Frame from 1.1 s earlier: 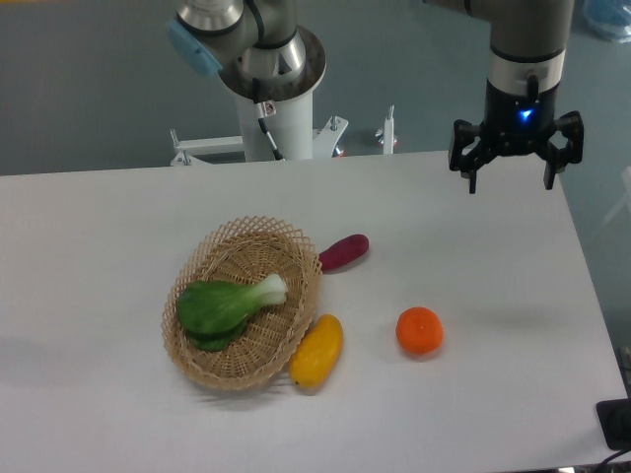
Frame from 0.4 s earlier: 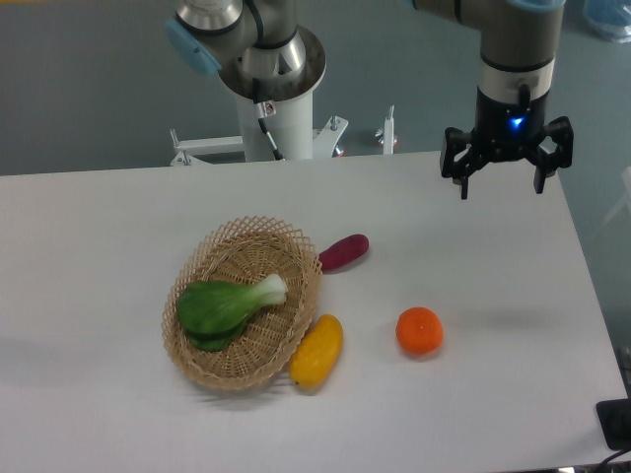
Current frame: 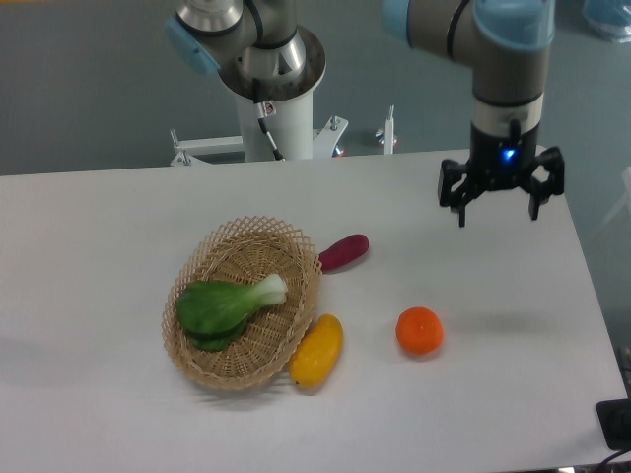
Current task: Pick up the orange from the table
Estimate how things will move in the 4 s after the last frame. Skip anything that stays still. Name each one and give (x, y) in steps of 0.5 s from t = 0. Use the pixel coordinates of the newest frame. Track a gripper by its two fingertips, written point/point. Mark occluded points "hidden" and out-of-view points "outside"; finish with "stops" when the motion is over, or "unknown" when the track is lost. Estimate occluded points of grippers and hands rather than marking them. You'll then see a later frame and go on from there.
orange: (419, 331) (419, 331) (419, 331) (419, 331) (419, 331) (416, 333) (432, 294) (448, 256) (464, 217)
gripper: (532, 215)/(467, 222) (484, 280)/(424, 279) (447, 319)/(392, 313) (445, 328)/(392, 321) (445, 331)/(393, 325) (433, 332)/(397, 327) (448, 326)/(411, 322) (505, 279)/(460, 277) (484, 219)/(441, 209)

